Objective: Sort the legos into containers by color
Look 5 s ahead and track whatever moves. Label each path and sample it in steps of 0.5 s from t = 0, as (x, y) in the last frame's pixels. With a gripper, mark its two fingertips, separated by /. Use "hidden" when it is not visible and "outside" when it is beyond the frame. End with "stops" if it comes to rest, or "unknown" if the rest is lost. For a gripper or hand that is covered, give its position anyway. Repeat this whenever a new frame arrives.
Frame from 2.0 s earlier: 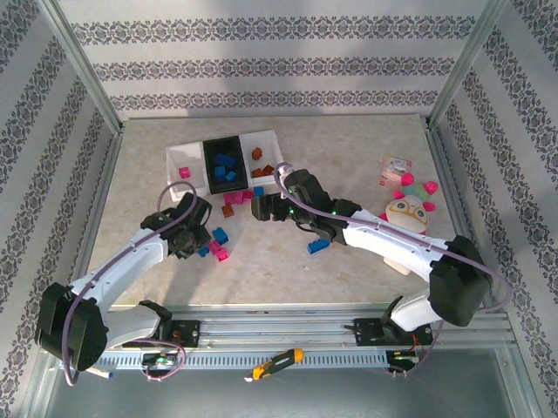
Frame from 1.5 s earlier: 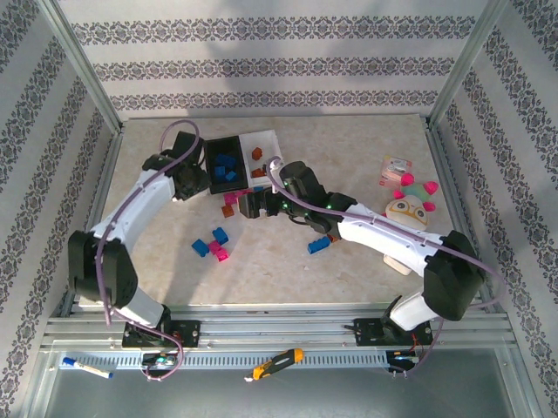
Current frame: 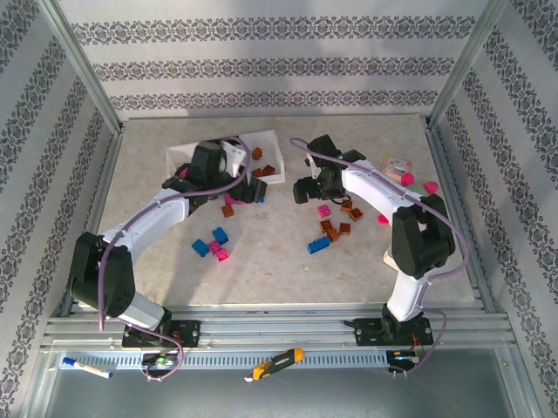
pink lego brick: (323, 211) hidden hidden hidden (191, 172) (192, 171) (193, 171) (194, 171) (194, 171) (194, 171) hidden
blue lego brick: (201, 248) (201, 248) (201, 248) (201, 248) (201, 248) (201, 248) (201, 248) (201, 248) (201, 248) (204, 218) (215, 168)
robot's left gripper: (239, 175)/(263, 186) (266, 190)/(284, 209) (255, 190)/(277, 205) (187, 185)/(216, 178) (149, 207)/(175, 190) (154, 221)/(178, 202) (171, 233)/(194, 212) (183, 248)/(201, 230) (195, 253)/(204, 243) (196, 222)/(203, 216) (210, 163)/(218, 159)
robot's right gripper: (302, 197)/(327, 194) (311, 211)/(331, 208) (318, 211)/(325, 210) (246, 180)/(253, 178) (194, 162)/(201, 161) (190, 163)/(207, 160) (212, 157)/(234, 152) (242, 173)/(264, 167) (242, 173)/(265, 167) (242, 170)/(265, 165) (247, 163)/(271, 158)

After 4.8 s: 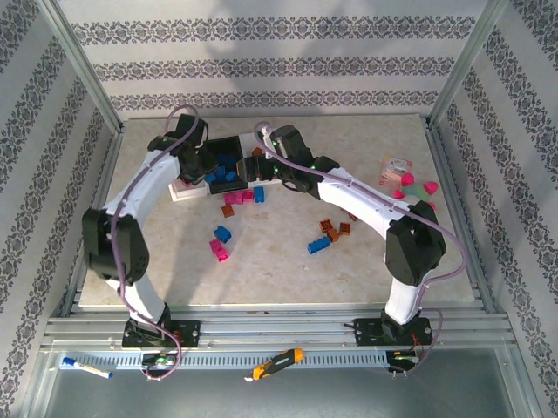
blue lego brick: (208, 177) (224, 155) (227, 157) (227, 157) (227, 157) (227, 157) (227, 157) (227, 157) (227, 157) hidden hidden
robot's left gripper: (203, 177)/(210, 172) (219, 153)/(226, 149) (209, 158)/(234, 147) (193, 182)/(223, 176) (190, 213)/(218, 223) (193, 212)/(220, 224) (194, 212)/(221, 224) (193, 213)/(220, 225) (193, 215)/(220, 227) (193, 219)/(220, 230) (185, 215)/(215, 216)
robot's right gripper: (242, 167)/(265, 162) (257, 166)/(282, 163) (269, 171)/(295, 169) (260, 188)/(285, 186) (251, 190)/(269, 188) (255, 192)/(268, 191) (256, 191)/(269, 191) (260, 194)/(268, 194) (235, 164)/(242, 163) (223, 155)/(236, 152) (229, 158)/(255, 152)

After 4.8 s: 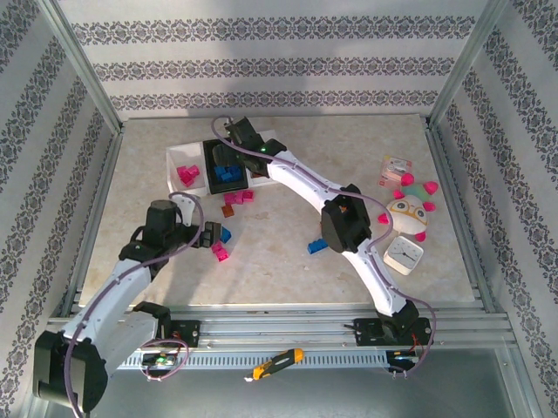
pink lego brick: (248, 196) (248, 196) (248, 196) (248, 196) (248, 197) (252, 202) (255, 208) hidden hidden hidden (200, 180)
robot's left gripper: (188, 219)/(217, 226) (199, 212)/(229, 209) (232, 196)/(255, 197) (245, 190)/(263, 192) (251, 195)/(268, 198) (256, 206)/(276, 210) (248, 200)/(269, 202) (251, 206)/(260, 207) (230, 184)/(239, 183) (186, 176)/(194, 174) (178, 177)/(203, 171)
robot's right gripper: (221, 154)/(244, 150) (248, 163)/(274, 158) (276, 181)/(302, 177) (279, 178)/(305, 175) (280, 179)/(305, 176) (291, 172)/(317, 172) (296, 175)/(322, 177) (296, 175)/(321, 176) (284, 172)/(308, 172) (259, 166)/(282, 164) (259, 166)/(283, 166)

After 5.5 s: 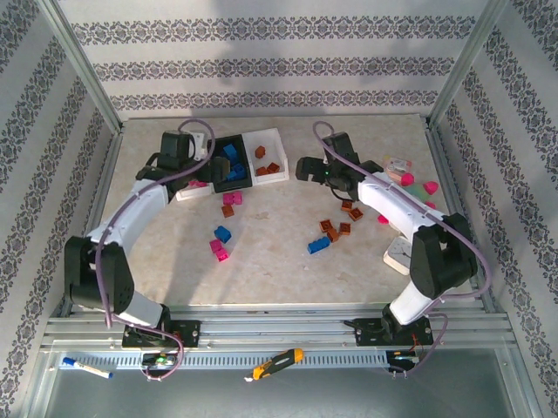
brown lego brick: (347, 206) (347, 206) (347, 206) hidden hidden (260, 155) (259, 162) stops
blue lego brick: (222, 234) (222, 234) (222, 234) (222, 234) (222, 234) (222, 234) (222, 234) (222, 234) (225, 234) (226, 224) (227, 195)
robot's left gripper: (194, 164)/(223, 166) (263, 184)/(283, 204) (270, 185)/(289, 206) (270, 186)/(290, 206) (256, 191)/(278, 208) (228, 196)/(257, 204) (204, 209)/(234, 202) (208, 225)/(232, 215) (216, 237)/(231, 228) (222, 227)/(230, 222) (223, 176)/(231, 171)
robot's right gripper: (303, 170)/(331, 175) (332, 194)/(358, 197) (337, 205)/(356, 206) (339, 206)/(347, 206) (292, 169)/(299, 168) (263, 150)/(276, 149) (267, 149)/(289, 146) (276, 171)/(298, 169) (275, 168)/(298, 166) stops

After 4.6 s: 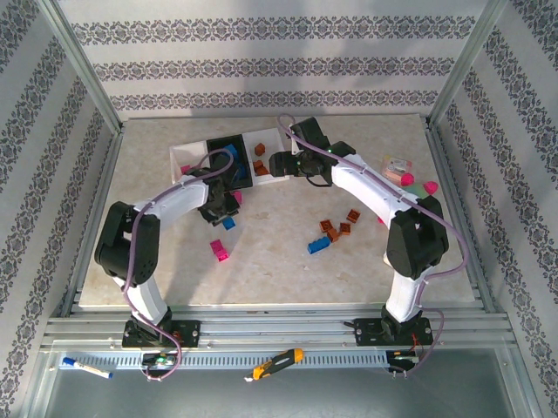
blue lego brick: (227, 221) (227, 189) (226, 169) (226, 170) stops
long blue lego brick: (319, 246) (319, 246) (319, 246) (319, 246) (319, 246) (318, 245) (313, 247) (266, 200) (247, 181) (237, 173) (228, 165)
robot's left gripper: (222, 221)/(230, 216) (222, 169)/(230, 165) (212, 163)/(235, 154) (210, 169)/(237, 165) (226, 188)/(247, 206) (231, 205)/(248, 229) (232, 207)/(248, 233) (215, 208)/(238, 229) (199, 205)/(227, 220) (194, 205)/(223, 219) (186, 210)/(216, 207)
robot's right gripper: (275, 167)/(298, 165) (277, 166)/(300, 166) (282, 169)/(306, 169) (302, 190)/(326, 196) (312, 227)/(332, 241) (309, 235)/(322, 247) (314, 244)/(320, 249) (264, 194)/(271, 196) (232, 163)/(240, 164) (223, 144)/(239, 147) (239, 157)/(262, 157)

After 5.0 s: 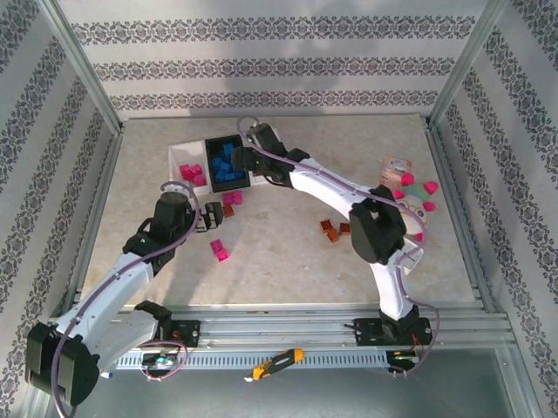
pink lego brick: (222, 255) hidden hidden hidden hidden (193, 172) hidden hidden hidden (194, 166) hidden
robot's left gripper: (186, 211)/(216, 207) (191, 236)/(220, 224) (208, 259)/(230, 249) (217, 258)/(226, 253) (209, 227)/(218, 223) (188, 179)/(197, 175) (181, 168)/(205, 160) (182, 192)/(211, 183) (201, 242)/(227, 233) (210, 249)/(222, 244) (208, 223)/(217, 220)
robot's right gripper: (240, 157)/(263, 158) (271, 175)/(296, 173) (276, 192)/(300, 188) (276, 191)/(300, 188) (273, 187)/(298, 184) (268, 181)/(292, 178) (257, 174)/(281, 170) (240, 193)/(261, 179) (248, 217)/(265, 197) stops

